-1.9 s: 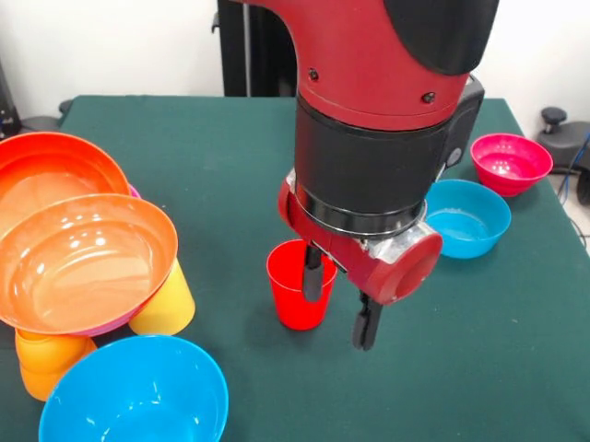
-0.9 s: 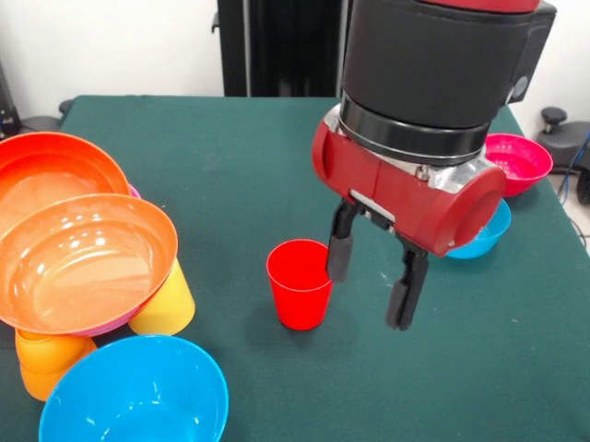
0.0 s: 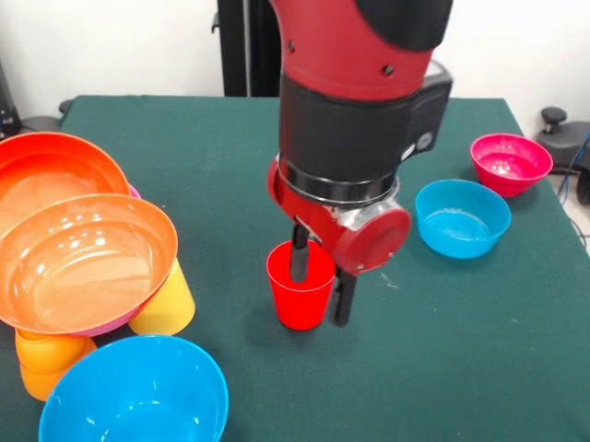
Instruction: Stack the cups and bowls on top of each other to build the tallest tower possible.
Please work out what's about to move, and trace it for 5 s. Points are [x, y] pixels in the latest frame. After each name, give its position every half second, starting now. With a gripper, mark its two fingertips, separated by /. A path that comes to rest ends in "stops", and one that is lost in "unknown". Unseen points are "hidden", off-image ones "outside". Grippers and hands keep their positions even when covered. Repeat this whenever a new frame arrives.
red cup: [301, 283] [301, 283] [301, 283] [301, 283] [301, 283] [301, 283] [302, 282] [302, 282] [302, 282] [294, 288] [291, 299]
gripper: [324, 317]/[296, 285] [313, 310]/[288, 279] [324, 316]/[299, 285] [339, 312]/[314, 282] [363, 279]/[338, 250] [363, 298]/[338, 270] [354, 306]/[329, 277] [336, 301]/[312, 273] [324, 312]/[301, 284] [323, 356]/[300, 329] [310, 341]/[310, 341]

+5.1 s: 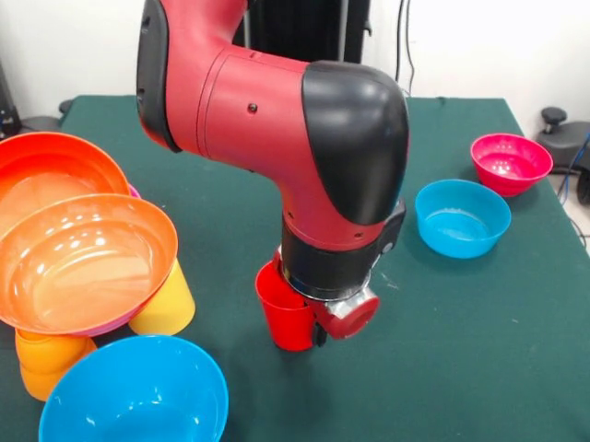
red cup: [290, 301] [283, 268] [257, 232] [210, 211] [161, 197] [91, 176] [36, 174] [43, 204] [61, 218] [81, 226] [87, 238]
gripper: [310, 340]/[310, 340] [304, 319]/[304, 319] [289, 278]/[289, 278] [245, 262]/[245, 262] [206, 255]/[206, 255] [117, 224]/[117, 224] [62, 224]/[62, 224] [68, 254]/[68, 254] [89, 264]/[89, 264] [112, 266]/[112, 266] [111, 277]/[111, 277]

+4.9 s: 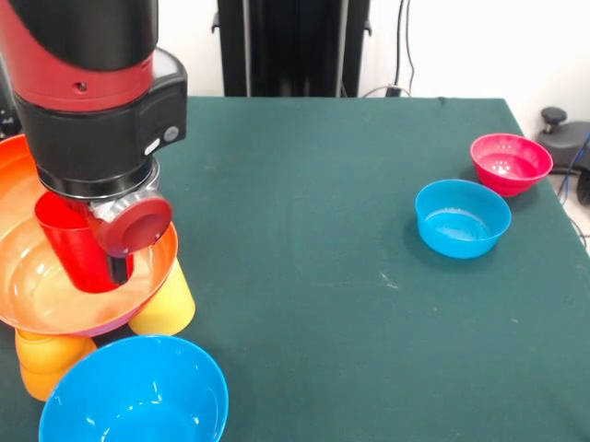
red cup: [88, 239] [83, 238] [85, 253] [88, 266] stops
gripper: [112, 276]/[112, 276] [106, 274]/[106, 274] [116, 286]/[93, 259] [117, 281]/[92, 252] [141, 257]/[113, 228] [164, 291]/[127, 261] [234, 367]/[184, 345] [271, 386]/[221, 373] [267, 394]/[219, 382] [266, 396]/[217, 387] [269, 398]/[222, 391]

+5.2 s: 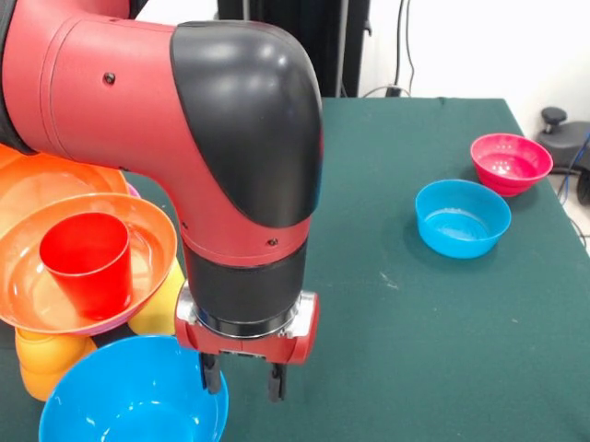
large blue bowl: [134, 408] [134, 408] [134, 408] [134, 408] [138, 407] [135, 404] [126, 403] [137, 408] [185, 417] [259, 412] [284, 365]
gripper: [270, 398]/[223, 391] [263, 412]/[216, 405] [253, 421]/[207, 413] [245, 421]/[200, 413] [246, 421]/[203, 413] [217, 422]/[213, 421] [208, 423]/[208, 423] [214, 423]/[214, 423] [261, 435]/[261, 435] outside [398, 390]/[398, 390]

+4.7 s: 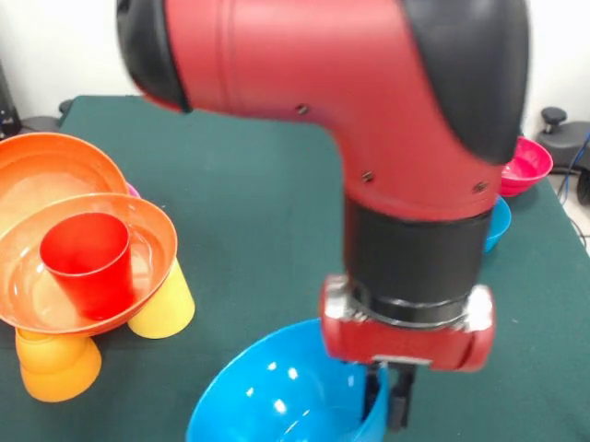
large blue bowl: [289, 405] [281, 338] [242, 258] [197, 210] [131, 177] [88, 158] [55, 154] [15, 160] [2, 175] [32, 189] [60, 199]
gripper: [382, 432]/[382, 432] [374, 360]/[374, 360] [330, 301]/[330, 301] [298, 254]/[298, 254] [223, 223]/[223, 223] [175, 209]/[175, 209] [155, 197]/[155, 197] [96, 214]/[96, 214] [81, 227]/[81, 227] [114, 236]/[114, 236] [151, 243]/[151, 243]

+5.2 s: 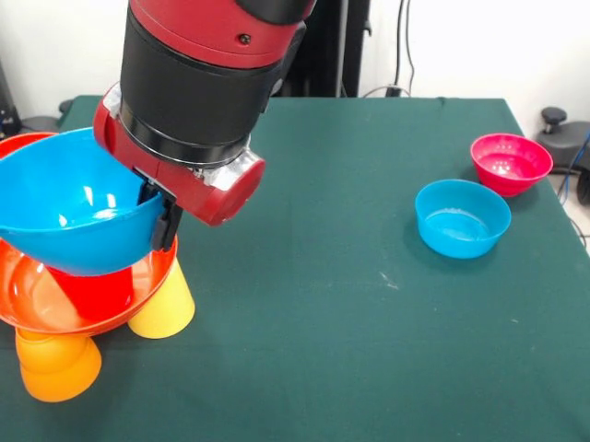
large blue bowl: [67, 201] [48, 190] [42, 188] [45, 189] [44, 184] [46, 186] [47, 195] [34, 192] [33, 196] stops
gripper: [151, 243]/[151, 243] [129, 236]/[129, 236] [125, 235]/[125, 235] [127, 235]/[127, 235] [127, 229]/[127, 229] [129, 231]/[129, 231] [129, 241]/[129, 241] [112, 239]/[112, 239] [111, 241]/[111, 241] [119, 244]/[119, 244] [119, 244]/[119, 244]

